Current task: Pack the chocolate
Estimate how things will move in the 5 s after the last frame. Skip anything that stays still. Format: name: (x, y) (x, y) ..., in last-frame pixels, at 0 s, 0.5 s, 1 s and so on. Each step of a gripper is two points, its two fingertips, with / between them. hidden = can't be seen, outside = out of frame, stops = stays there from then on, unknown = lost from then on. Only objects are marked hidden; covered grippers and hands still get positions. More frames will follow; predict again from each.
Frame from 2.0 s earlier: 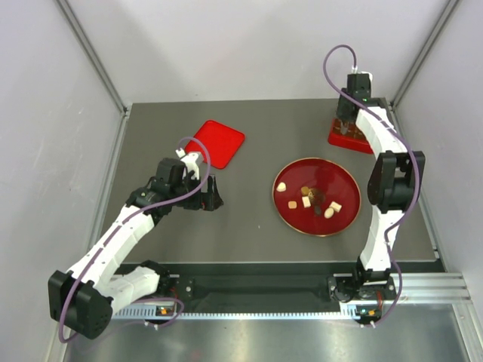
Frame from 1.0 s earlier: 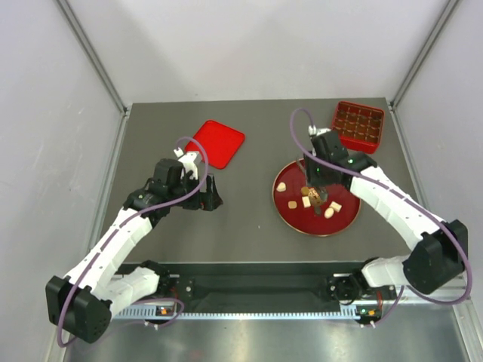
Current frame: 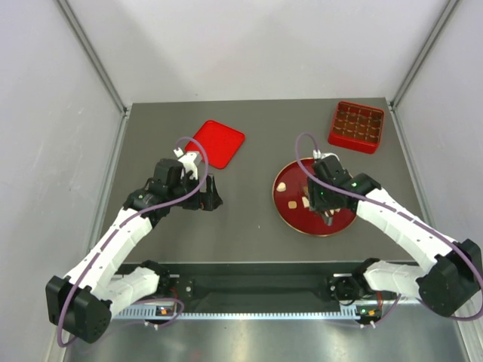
metal tongs: (318, 206) (316, 210) (317, 209) (322, 180) (347, 149) (371, 130) (372, 132) (371, 133) (369, 130) (340, 153) (322, 183)
oval caramel chocolate: (305, 191) (305, 191) (306, 191) hidden hidden hidden hidden hidden hidden (372, 126) (372, 126)
robot's right gripper: (312, 205)/(323, 204) (310, 209)/(320, 208) (311, 208)/(319, 207) (310, 183)/(317, 183) (351, 144)/(357, 145) (371, 129)/(377, 131) (372, 130)/(379, 133) (369, 131)/(378, 134) (368, 130)/(377, 133) (331, 148)/(341, 149) (311, 197)/(320, 196)

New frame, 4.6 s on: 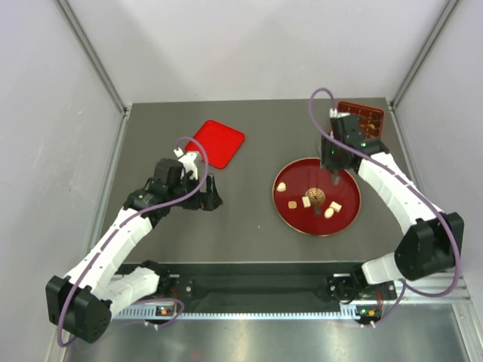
metal tongs: (329, 163) (320, 191) (318, 210) (319, 216) (323, 208) (333, 178) (343, 148) (353, 134) (363, 127) stops
robot's right gripper: (323, 164)/(333, 164) (310, 202)/(320, 201) (311, 208)/(321, 207) (314, 215)/(325, 214) (315, 218)/(322, 218) (309, 194)/(315, 194) (325, 150)/(332, 150) (353, 129)/(359, 130) (364, 124)/(370, 126) stops

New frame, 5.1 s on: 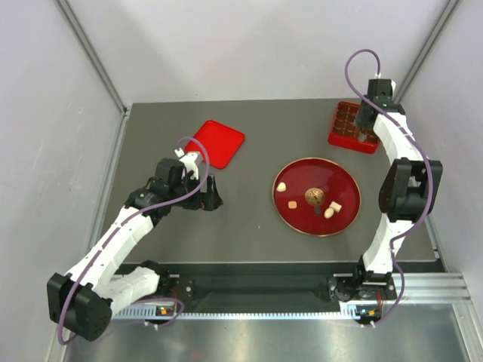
metal tongs: (363, 128) (337, 142) (314, 170) (308, 201) (308, 215) (308, 221) (307, 219) (314, 204) (329, 173) (344, 143) (353, 128)
robot's right gripper: (361, 125)/(369, 127) (347, 133)/(355, 135) (302, 175)/(311, 173) (304, 206)/(314, 204) (302, 217)/(313, 215) (300, 225)/(311, 222) (304, 225)/(312, 223) (302, 197)/(309, 195) (337, 144)/(343, 145) (350, 133)/(356, 134) (353, 127)/(359, 128)

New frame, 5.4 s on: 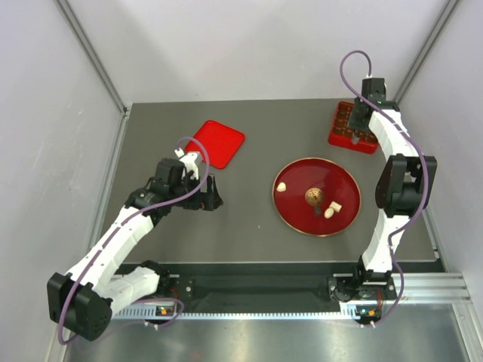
metal tongs: (354, 130) (355, 128) (356, 125) (347, 158) (337, 192) (330, 219) (330, 225) (329, 229) (327, 217) (333, 170) (340, 134)
dark chocolate piece: (318, 210) (318, 210) (318, 210) (318, 210) (318, 210) (318, 210) (318, 210) (318, 210) (316, 197) hidden hidden
robot's right gripper: (353, 128)/(358, 129) (352, 127)/(360, 128) (352, 123)/(361, 125) (345, 133)/(355, 135) (328, 192)/(338, 192) (322, 219)/(333, 219) (324, 224)/(334, 224) (323, 229)/(332, 229) (322, 217)/(329, 217) (325, 171)/(332, 172) (340, 131)/(346, 131)

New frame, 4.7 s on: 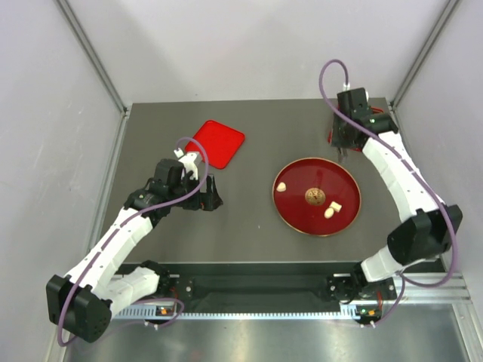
metal tongs: (337, 142) (343, 127) (344, 128) (345, 127) (348, 126) (345, 163) (342, 205) (342, 212) (342, 217) (340, 220) (340, 222)
robot's right gripper: (336, 144)/(342, 144) (340, 124)/(346, 125) (342, 126)/(348, 127) (341, 126)/(349, 127) (343, 125)/(352, 127) (342, 161)/(351, 163) (336, 205)/(346, 209) (339, 211)/(349, 215) (336, 216)/(347, 220) (334, 217)/(346, 222) (335, 220)/(345, 224)

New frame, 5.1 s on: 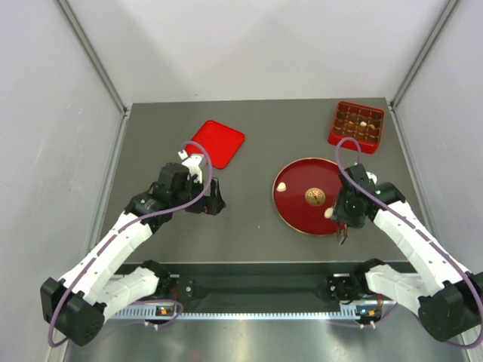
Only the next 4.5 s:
metal tongs: (340, 222) (335, 195) (332, 163) (337, 133) (341, 132) (340, 132) (342, 131) (344, 140) (338, 179) (335, 213)
robot's right gripper: (335, 220)/(345, 223) (332, 206)/(340, 208) (328, 162)/(336, 163) (338, 129)/(345, 131) (339, 128)/(346, 130) (338, 129)/(346, 131) (338, 130)/(348, 133) (340, 130)/(350, 133) (330, 184)/(341, 186) (328, 213)/(339, 217)

